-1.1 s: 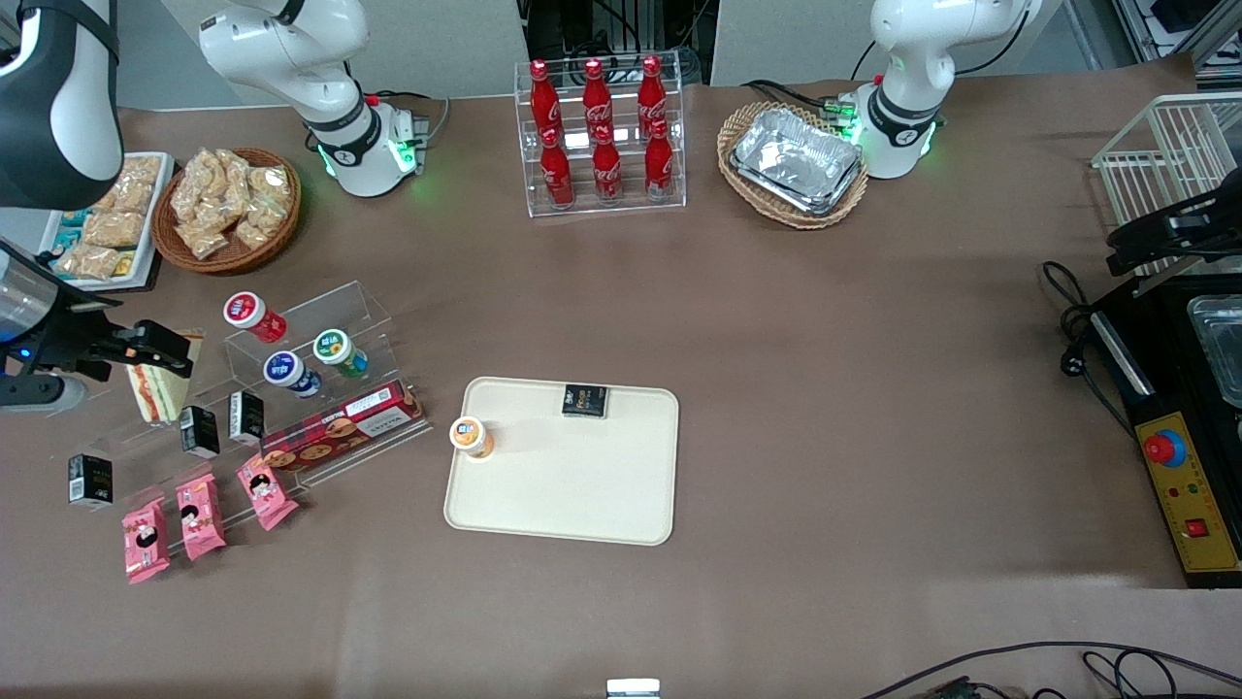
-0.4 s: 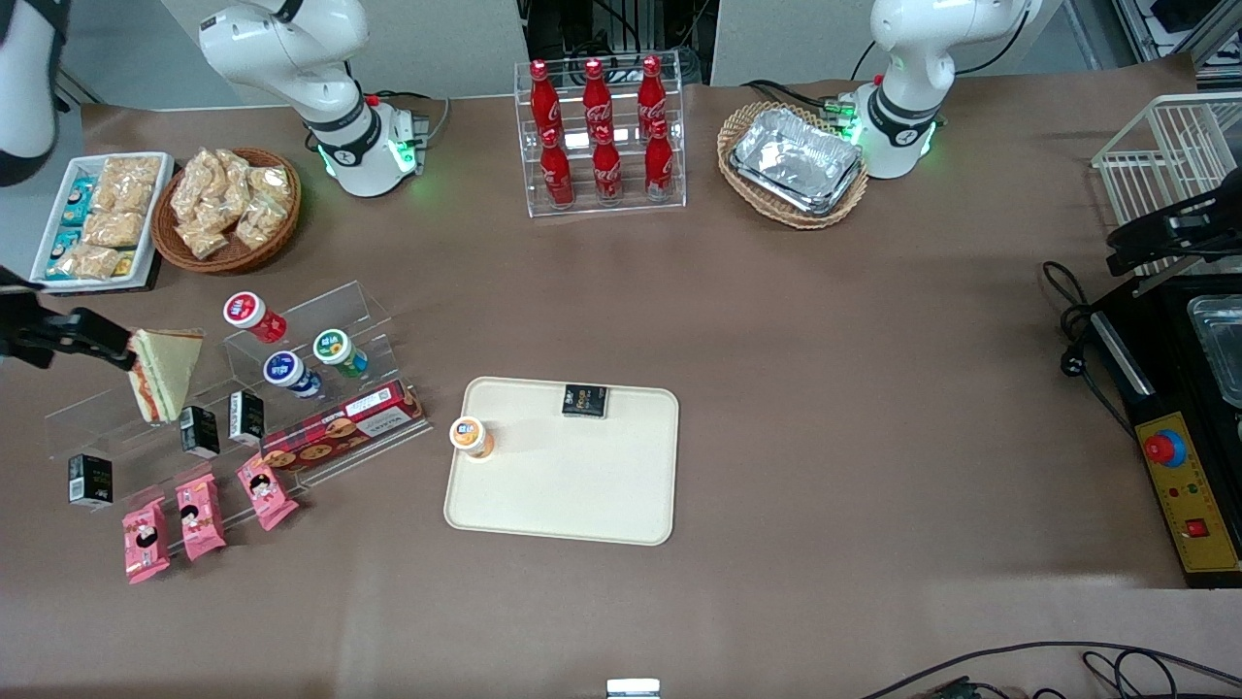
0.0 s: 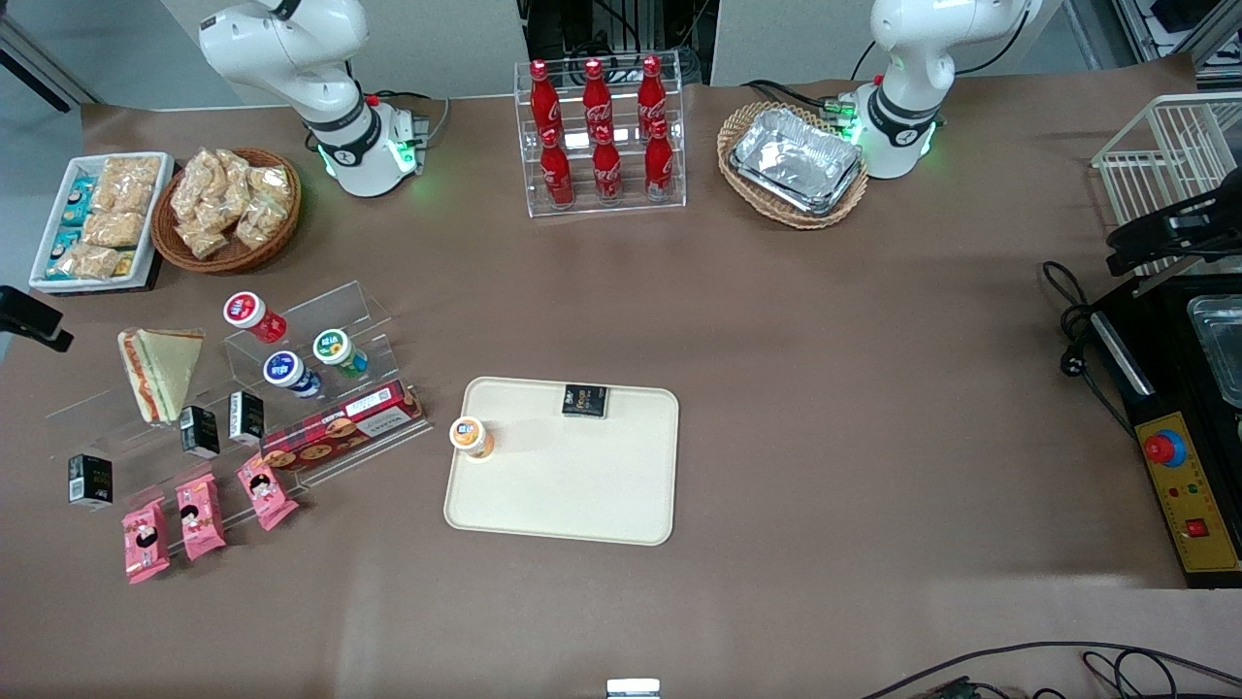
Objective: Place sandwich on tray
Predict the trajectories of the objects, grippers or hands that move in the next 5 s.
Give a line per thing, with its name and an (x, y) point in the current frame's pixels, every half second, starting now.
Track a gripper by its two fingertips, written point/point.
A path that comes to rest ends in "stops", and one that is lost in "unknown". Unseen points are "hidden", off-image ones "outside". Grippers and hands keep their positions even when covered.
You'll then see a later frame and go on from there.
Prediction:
triangular sandwich: (161, 371) (161, 371) (161, 371) (161, 371) (161, 371) (161, 371) (155, 370) (140, 367) (125, 365) (149, 365) (237, 374)
gripper: outside/(71, 345) (12, 327)/(79, 333) (60, 338)/(124, 344) (102, 350)/(162, 352) (116, 360)/(175, 361) (127, 370)/(180, 371) (138, 372)/(175, 373) (140, 376)/(158, 377) (94, 366)/(112, 370) (135, 365)/(149, 376) (220, 374)/(229, 388)

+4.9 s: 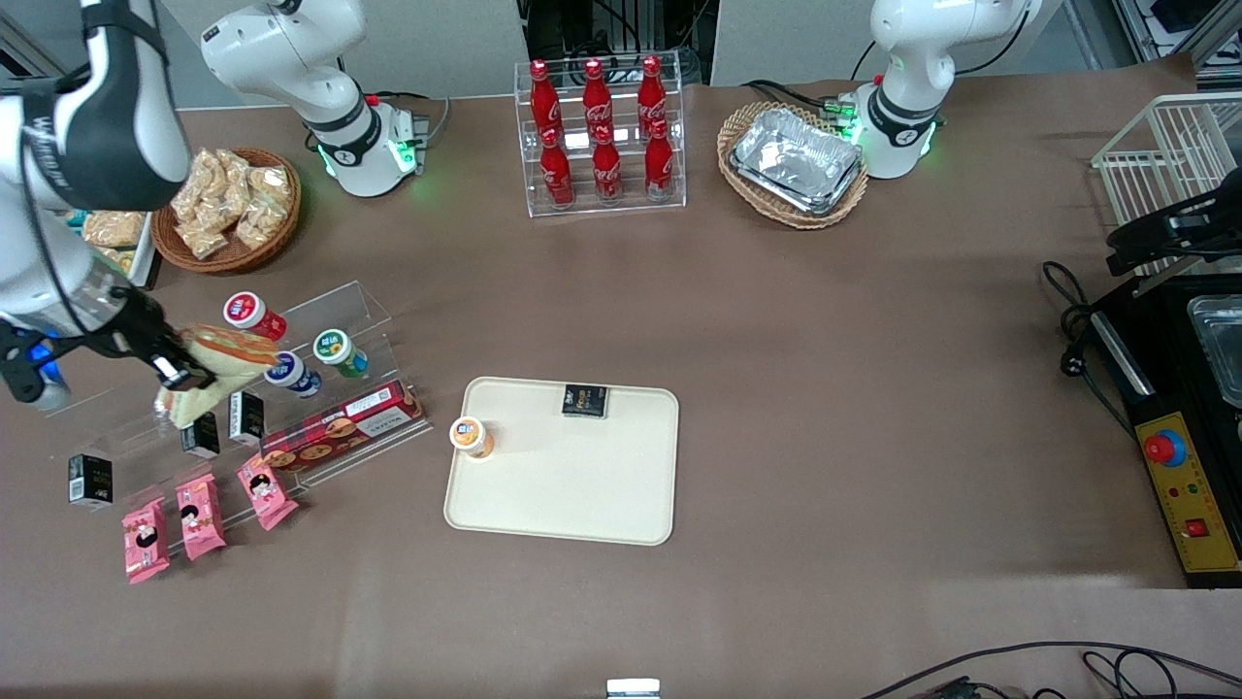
triangular sandwich: (215, 369) (328, 400) (446, 441) (525, 476) (562, 485) stops
gripper: (203, 370)/(212, 384) (305, 400)/(310, 416) (431, 440)/(430, 457) (519, 473)/(515, 488) (557, 486)/(553, 500) (556, 482)/(554, 499) (551, 473)/(545, 521) (520, 462)/(518, 519) (384, 427)/(414, 479) (251, 411)/(305, 436) (166, 373)/(229, 385)

